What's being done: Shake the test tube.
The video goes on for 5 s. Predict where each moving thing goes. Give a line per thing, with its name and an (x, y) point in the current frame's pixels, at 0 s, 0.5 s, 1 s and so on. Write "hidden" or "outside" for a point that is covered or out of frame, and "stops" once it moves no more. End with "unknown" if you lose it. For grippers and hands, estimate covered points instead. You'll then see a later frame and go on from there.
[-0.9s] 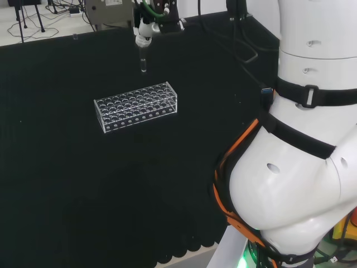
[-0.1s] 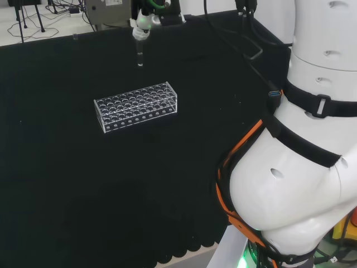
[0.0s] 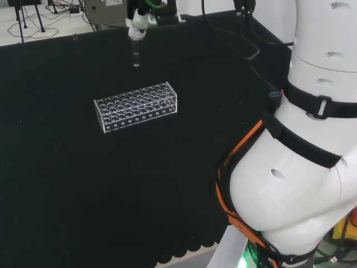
clear test tube with white top: (136, 46) (113, 48) (132, 46) (145, 44) (157, 42) (142, 42) (107, 42) (129, 45) (178, 40) (175, 40) (161, 42)
robot's hand: (142, 33) (120, 34) (137, 33) (175, 27) (180, 26) (145, 28) (112, 28) (133, 30) (181, 27) (192, 25) (165, 29)

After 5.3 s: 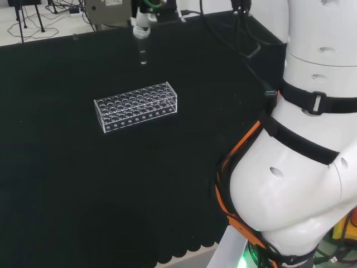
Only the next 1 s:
clear test tube with white top: (142, 44) (124, 45) (142, 45)
robot's hand: (147, 31) (130, 31) (146, 31)

